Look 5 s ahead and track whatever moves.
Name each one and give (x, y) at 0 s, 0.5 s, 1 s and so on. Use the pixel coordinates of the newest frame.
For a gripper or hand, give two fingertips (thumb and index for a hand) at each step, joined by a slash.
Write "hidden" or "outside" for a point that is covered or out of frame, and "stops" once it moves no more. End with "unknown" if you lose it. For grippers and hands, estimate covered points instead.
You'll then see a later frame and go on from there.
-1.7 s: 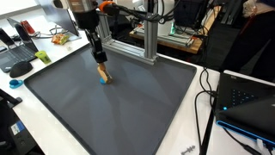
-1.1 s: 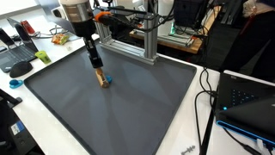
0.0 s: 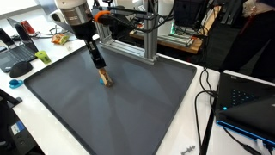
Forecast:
wooden roller with black mount: (103, 73) (104, 73) (105, 73) (105, 73) (103, 73) (102, 74) (101, 74) (100, 75) (99, 75) stops
gripper: (96, 58)/(99, 63) (97, 58)/(100, 63) (98, 58)/(101, 63) (97, 58)/(99, 63) (95, 58)/(97, 64) (95, 59)/(96, 64) (94, 59)/(95, 64) (93, 59)/(94, 65) (92, 59)/(93, 65) stops

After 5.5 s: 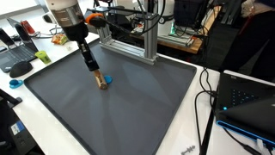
wooden roller with black mount: (98, 75) (99, 75) (100, 75) (100, 74) (101, 74) (101, 73) (102, 73) (106, 71) (116, 66) (109, 63) (107, 50)
gripper: (90, 60)/(92, 65) (91, 60)/(94, 65) (91, 60)/(95, 65) (91, 60)/(95, 65) (91, 60)/(95, 65) (91, 60)/(96, 65) (92, 60)/(97, 65) (94, 59)/(99, 64) (104, 57)/(109, 61) (99, 52)/(104, 56) (98, 36)/(102, 39)

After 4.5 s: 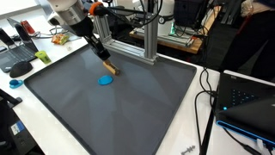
wooden roller with black mount: (108, 63) (107, 50) (118, 38) (122, 33) (125, 28) (130, 25) (135, 25) stops
human hand: (252, 8)/(247, 15) (253, 7)/(248, 13) (255, 6)/(250, 12) stops
gripper: (98, 51)/(103, 55) (99, 35)/(103, 38) (112, 23)/(117, 26) (119, 15)/(126, 18) (123, 12)/(129, 14) (124, 10)/(131, 12) (130, 11)/(137, 13) (132, 10)/(138, 12) (131, 8)/(145, 10) stops

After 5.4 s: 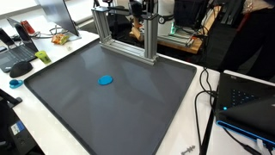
gripper: (131, 6)/(143, 10) (131, 5)/(142, 9) outside/(142, 3) outside outside (122, 0)/(136, 4) (127, 6)/(142, 10) (132, 6)/(149, 9) (136, 8)/(154, 11) (138, 9)/(156, 10) (140, 8)/(157, 8)

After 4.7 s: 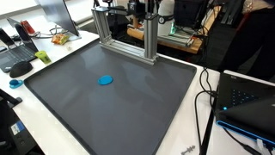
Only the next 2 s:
gripper: (139, 8)/(156, 8) (140, 7)/(158, 7) (142, 7)/(161, 5) (126, 6)/(143, 5) outside

